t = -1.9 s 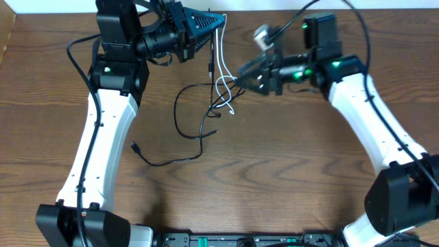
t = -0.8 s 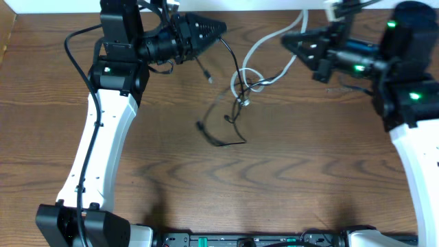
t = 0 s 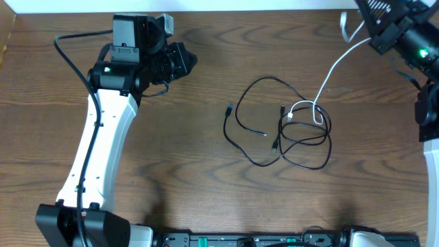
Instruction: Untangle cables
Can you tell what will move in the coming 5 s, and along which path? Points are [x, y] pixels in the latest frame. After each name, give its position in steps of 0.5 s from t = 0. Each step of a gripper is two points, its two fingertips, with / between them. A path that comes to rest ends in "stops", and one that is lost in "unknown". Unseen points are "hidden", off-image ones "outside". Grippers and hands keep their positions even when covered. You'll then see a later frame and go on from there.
white cable: [331, 71] [367, 82] [389, 86] [382, 76] [377, 67] [379, 62] [379, 62] [354, 62] [319, 62] [284, 64] [257, 69]
black cable with slim plugs: [286, 122] [289, 126] [292, 129] [292, 130] [292, 130] [292, 130] [292, 130] [284, 130] [274, 130] stops
black cable with wide USB plug: [280, 137] [282, 140] [284, 142] [284, 142] [284, 143] [284, 143] [284, 143] [277, 144] [270, 145] stops
robot's left gripper: [195, 60]/[196, 59] [211, 69]/[222, 68] [209, 71]/[221, 70] [220, 71]/[237, 72] [306, 97]/[322, 106] [327, 118]/[342, 127] [328, 138]/[330, 139] [287, 107]/[288, 108] [276, 84]/[277, 84] [263, 54]/[264, 54] [258, 40]/[259, 40]
robot's right gripper: outside outside outside outside outside outside outside [388, 10]/[388, 10] [362, 25]/[362, 25] [310, 50]/[310, 50] [267, 59]/[268, 54]

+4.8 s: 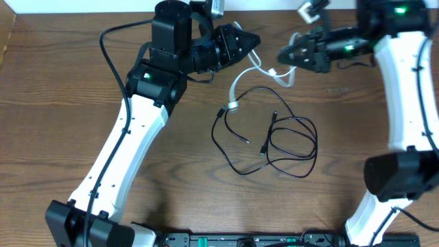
white cable: [262, 66] [249, 74] [239, 80] [242, 79] [240, 81] [248, 80] [276, 62] [359, 45] [405, 39] [415, 43] [422, 53]
robot's left gripper: [258, 40]/[258, 39] [259, 40]/[259, 40] [259, 35]/[260, 34] [257, 32]/[257, 31] [259, 43]/[260, 42] [261, 45]/[262, 45] [258, 51]/[263, 50] [255, 53]/[264, 53] stops
robot's right gripper: [277, 58]/[278, 56] [266, 57]/[267, 49] [255, 62]/[255, 52] [253, 61]/[254, 52] [267, 52]/[271, 41] [232, 68]/[232, 62] [264, 30]/[264, 30] outside outside outside outside

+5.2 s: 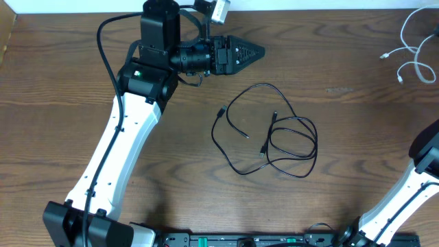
white cable: [416, 52] [418, 64] [420, 76] [421, 85] stops
black cable with slim plugs: [274, 128] [274, 128] [274, 128] [274, 128] [274, 128] [274, 128] [274, 128] [274, 128] [277, 110] [281, 80] [268, 56]
black cable with wide USB plug: [270, 145] [270, 145] [270, 145] [270, 145] [270, 145] [270, 145] [270, 145] [270, 145] [274, 132] [281, 112] [284, 104]
robot's left gripper: [253, 50]/[263, 51] [252, 55]/[262, 56] [252, 55]/[262, 56] [252, 55]/[262, 56] [252, 56]/[262, 56] [238, 73]/[252, 73] [240, 112]/[254, 118] [267, 152]/[277, 165] [273, 158]/[273, 159] [287, 65]/[288, 66] outside
robot's right gripper: outside [425, 55]/outside outside [424, 75]/outside [377, 73]/[400, 77] [360, 56]/[378, 61] [359, 52]/[374, 66] [353, 55]/[371, 69] [353, 56]/[371, 69] [349, 52]/[360, 62] [335, 39]/[349, 34]

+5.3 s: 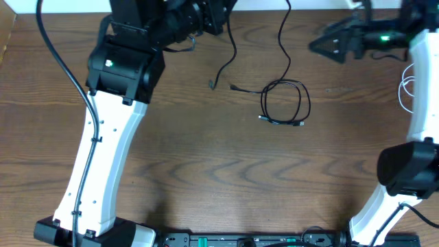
black cable with slim plugs: [255, 45] [249, 40] [251, 47] [274, 52] [305, 53] [323, 32] hidden [424, 96] [409, 82] [397, 70] [399, 69]
robot's left gripper: outside outside outside [183, 19]/[193, 17] [183, 20]/[193, 18] [183, 22]/[193, 20] [183, 22]/[193, 20] [183, 22]/[193, 20] [181, 23]/[192, 21] [181, 54]/[192, 52] [180, 58]/[191, 57]
robot's right gripper: [306, 46]/[320, 32] [256, 39]/[268, 14] [263, 17]/[263, 17] outside [316, 31]/[316, 31] outside outside outside outside [369, 42]/[393, 54] [300, 78]/[322, 78]

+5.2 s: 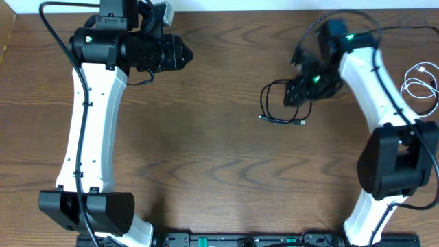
black cable with wide USB plug: [285, 103] [285, 103] [285, 103] [289, 102] [308, 96] [327, 91] [352, 90] [386, 103] stops
robot's left gripper: [180, 58]/[191, 57] [179, 58]/[191, 57] [179, 59]/[192, 58] [179, 60]/[192, 59] [179, 60]/[192, 58] [179, 60]/[192, 58] [179, 60]/[192, 58] [179, 60]/[192, 58] [170, 60]/[201, 57] stops
robot's right gripper: [286, 103]/[306, 98] [272, 126]/[284, 112] [278, 131]/[288, 119] [285, 125]/[286, 124] [286, 119]/[286, 119] [339, 53]/[339, 53] outside outside outside [372, 73]/[410, 78] [368, 98]/[408, 104]

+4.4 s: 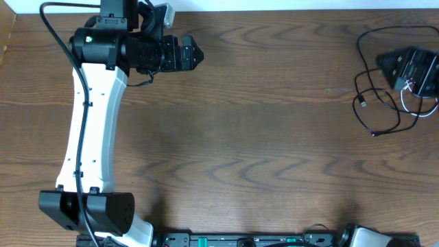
robot's left gripper: [170, 60]/[202, 57] [169, 60]/[202, 57] [169, 60]/[202, 57] [169, 60]/[202, 57] [169, 60]/[202, 57] [169, 60]/[202, 57] [169, 60]/[202, 57] [169, 60]/[202, 57] [169, 60]/[202, 57] [145, 65]/[183, 67] [127, 105]/[166, 110]
robot's right gripper: [375, 60]/[413, 65] [369, 93]/[408, 101] [350, 92]/[397, 79] [333, 127]/[378, 115] [316, 141]/[354, 129] [323, 138]/[362, 133] [326, 138]/[364, 136] stops

